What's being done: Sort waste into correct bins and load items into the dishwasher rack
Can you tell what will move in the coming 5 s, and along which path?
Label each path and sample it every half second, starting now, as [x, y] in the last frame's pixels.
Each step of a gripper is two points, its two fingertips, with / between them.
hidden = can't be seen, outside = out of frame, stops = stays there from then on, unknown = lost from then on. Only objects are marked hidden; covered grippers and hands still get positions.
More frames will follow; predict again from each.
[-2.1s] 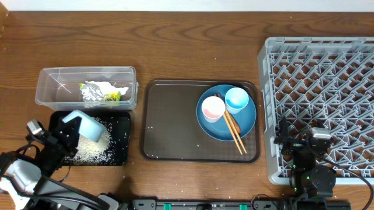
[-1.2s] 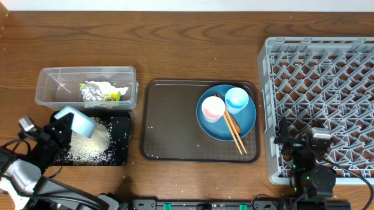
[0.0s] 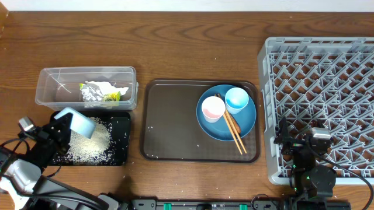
light blue bowl: [75, 122] [81, 122] [82, 120] [78, 111] [105, 100] [144, 114] [159, 131] [158, 131] [119, 120] [79, 108] [74, 111]
robot's left gripper: [71, 114]/[71, 114] [75, 113]/[74, 113] [76, 113]/[75, 112] [79, 98]/[79, 97] [118, 94]/[119, 93] [159, 112]/[159, 112] [170, 132]/[179, 133] [174, 132]/[175, 132] [141, 106]/[142, 106] [84, 98]/[84, 97] [74, 104]/[74, 103]

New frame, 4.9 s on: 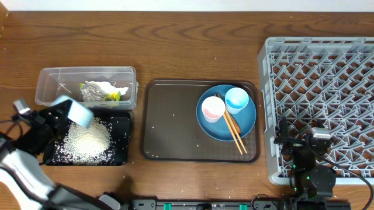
light blue bowl: [72, 111] [80, 109] [106, 113] [160, 124] [180, 129] stops
robot's left gripper: [72, 102]/[71, 102] [74, 103]/[73, 101] [118, 101]/[118, 101] [164, 121]/[166, 121] [170, 126]/[172, 126] [160, 125]/[176, 125] [155, 125]/[179, 125] [149, 120]/[175, 120] [151, 113]/[179, 113] stops

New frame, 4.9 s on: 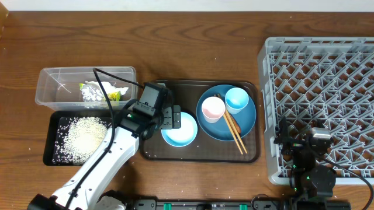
robot's left gripper: [150, 114]/[178, 114] [150, 114]/[178, 114] [152, 110]/[179, 110] [153, 107]/[180, 107] [153, 106]/[181, 107] [153, 106]/[180, 107] [153, 106]/[180, 107] [150, 106]/[178, 106] [147, 104]/[175, 104] stops
robot's right gripper: [284, 118]/[316, 121] [284, 118]/[316, 121] [284, 118]/[316, 121] [284, 118]/[317, 121] [276, 124]/[306, 125] [289, 125]/[325, 130] [275, 102]/[294, 104] [249, 106]/[256, 105] [228, 103]/[235, 101] [201, 116]/[209, 113] [198, 117]/[204, 114]

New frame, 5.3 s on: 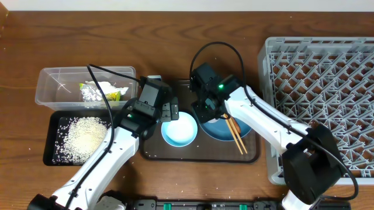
light blue bowl: [179, 129] [179, 129] [179, 129] [179, 129] [180, 128] [181, 126] [182, 124] [181, 126] [181, 126] [179, 124] [202, 98]
robot's left gripper: [145, 104]/[173, 103] [143, 110]/[170, 110] [153, 131]/[173, 130] [162, 135]/[169, 134] [163, 135]/[169, 134] [166, 136]/[166, 136] [166, 125]/[166, 125] [164, 126]/[165, 126] [164, 126]/[165, 126] [160, 125]/[170, 125] [158, 124]/[173, 124]
robot's right gripper: [197, 116]/[206, 112] [206, 103]/[220, 98] [210, 118]/[239, 108] [211, 120]/[241, 110] [212, 121]/[241, 111] [210, 121]/[239, 112] [201, 122]/[225, 112] [195, 118]/[208, 112] [190, 120]/[200, 116] [195, 115]/[195, 115] [217, 90]/[217, 90]

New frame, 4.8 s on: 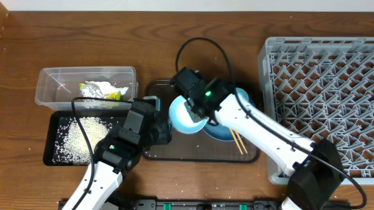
light blue bowl: [188, 114] [224, 75] hidden hidden hidden [350, 55] [346, 56] [342, 57] [339, 58] stops
robot's left gripper: [158, 124]/[172, 124] [155, 124]/[175, 124] [154, 125]/[176, 124] [154, 125]/[176, 124] [153, 124]/[175, 123] [152, 124]/[175, 123] [152, 124]/[174, 123] [152, 124]/[174, 123] [152, 124]/[174, 123] [155, 122]/[177, 121] [173, 98]/[192, 99]
robot's right gripper: [206, 104]/[206, 104] [252, 63]/[252, 63] [345, 47]/[345, 47] outside outside [345, 50]/[360, 41] [315, 50]/[334, 35] [322, 41]/[344, 34] [367, 58]/[367, 58] [351, 63]/[351, 63] [331, 72]/[332, 73]

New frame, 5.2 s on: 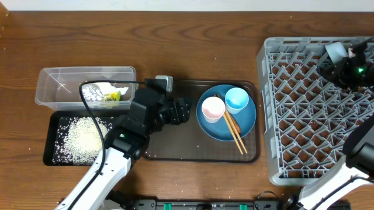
robot's left gripper: [174, 98]/[193, 100] [183, 101]/[201, 104] [190, 108]/[206, 111] [191, 102]/[209, 106] [197, 105]/[217, 110] [199, 105]/[214, 108] [199, 106]/[212, 108] [200, 108]/[209, 109] [201, 109]/[207, 110] [203, 110]/[204, 110] [196, 106]/[197, 106]
robot's right gripper: [319, 72]/[322, 75] [308, 61]/[328, 69] [306, 62]/[331, 72] stops

